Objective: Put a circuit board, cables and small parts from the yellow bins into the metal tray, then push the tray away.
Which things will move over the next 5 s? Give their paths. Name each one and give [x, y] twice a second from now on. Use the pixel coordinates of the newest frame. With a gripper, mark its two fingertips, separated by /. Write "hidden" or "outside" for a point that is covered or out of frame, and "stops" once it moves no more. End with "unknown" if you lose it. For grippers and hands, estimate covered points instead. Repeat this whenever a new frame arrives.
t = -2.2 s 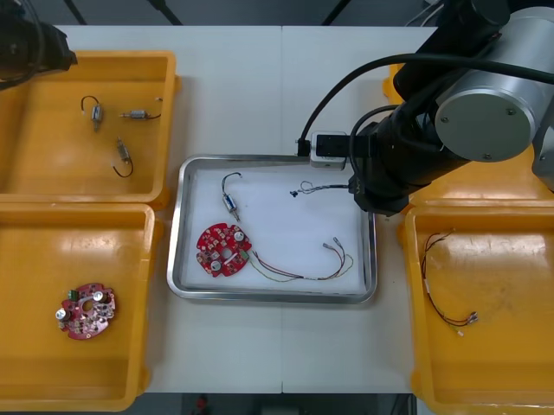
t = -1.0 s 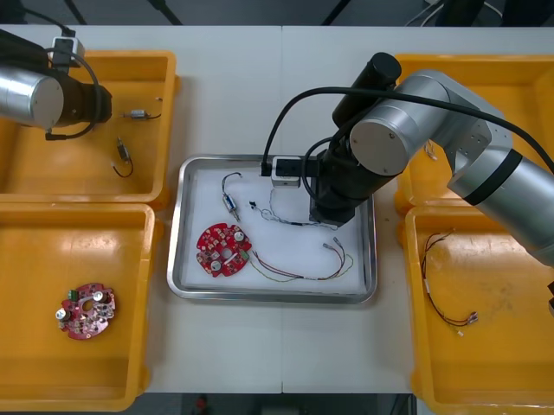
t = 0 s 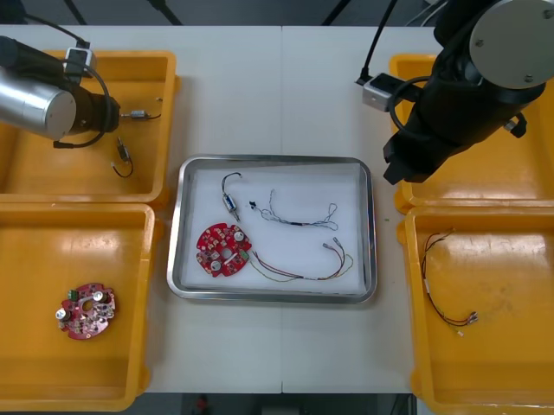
small silver motor with wire: hidden hidden hidden [71, 99] [48, 99] [65, 93] [113, 100] hidden hidden hidden hidden
left gripper: [91, 114]/[104, 114] [92, 114]/[102, 114] [92, 112]/[102, 112] [68, 97]/[78, 99] [44, 96]/[55, 99] [60, 93]/[71, 92] [108, 102]/[119, 98] [177, 132]/[187, 127] [215, 160]/[224, 155] [233, 184]/[242, 181] [239, 198]/[248, 195]
right gripper: [390, 179]/[391, 156] [444, 172]/[451, 149] [501, 198]/[513, 173] [542, 233]/[552, 210] [545, 237]/[552, 214] stops

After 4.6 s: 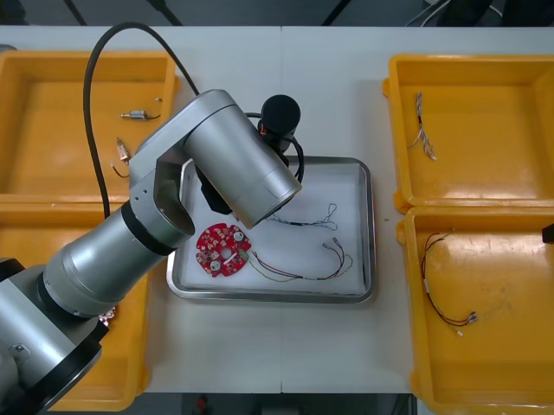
left gripper: [236, 189]/[246, 186] [239, 200]/[249, 197] [237, 203]/[252, 198] [207, 187]/[226, 179] [171, 166]/[192, 156] [126, 153]/[148, 143] [70, 149]/[91, 146] [13, 146]/[33, 150] [0, 175]/[10, 180] [0, 201]/[10, 206] [1, 209]/[16, 215]
right gripper: [545, 237]/[552, 214] [545, 237]/[552, 214] [545, 237]/[552, 214] [545, 237]/[552, 215] [545, 238]/[552, 215] [515, 241]/[521, 219] [440, 248]/[439, 227] [366, 256]/[357, 236] [319, 268]/[316, 247] [301, 288]/[300, 268] [298, 298]/[298, 280]

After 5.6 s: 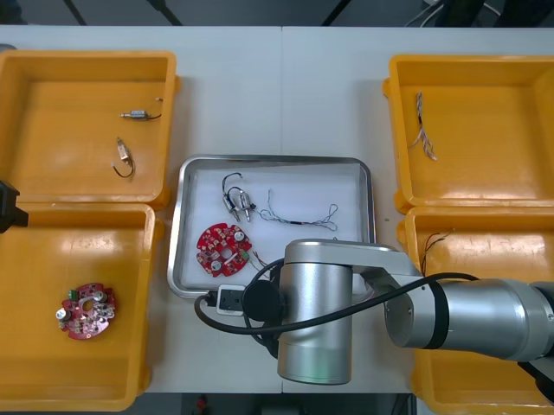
thin grey wire harness: [294, 215] [297, 214] [301, 196] [311, 156] [304, 131] [312, 108] [312, 91] [300, 77] [297, 65] stops
small silver motor with wire: [242, 201] [244, 199] [250, 182] [261, 142] [254, 124] [261, 100] [264, 80] [254, 67] [252, 54] stops
metal tray: [272, 228] [274, 226] [278, 208] [286, 166] [287, 142] [293, 118] [291, 99] [281, 84] [278, 71] stops
round red circuit board: [223, 250] [225, 247] [230, 227] [240, 184] [240, 167] [248, 142] [249, 119] [239, 105] [236, 91] stops
small silver motor with wire: [229, 200] [231, 197] [237, 180] [248, 140] [240, 122] [248, 99] [251, 80] [242, 67] [240, 54] stops
red, black and yellow cable: [306, 265] [306, 264] [310, 246] [315, 205] [317, 175] [321, 151] [319, 131] [308, 116] [305, 102] stops
right gripper: [298, 308]/[298, 291] [298, 301]/[298, 294] [302, 283]/[302, 276] [302, 237]/[302, 230] [301, 206]/[301, 199] [301, 181]/[301, 174] [295, 159]/[295, 152] [293, 143]/[293, 136] [293, 130]/[293, 120] [288, 132]/[288, 115] [296, 140]/[298, 121]

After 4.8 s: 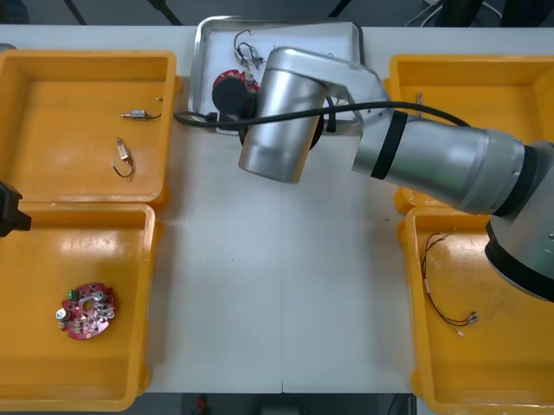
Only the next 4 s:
right gripper: [281, 131]/[283, 112] [319, 154]/[320, 134] [387, 161]/[385, 139] [470, 171]/[477, 146] [538, 203]/[542, 180] outside outside [552, 241]/[552, 219] [552, 241]/[552, 219]

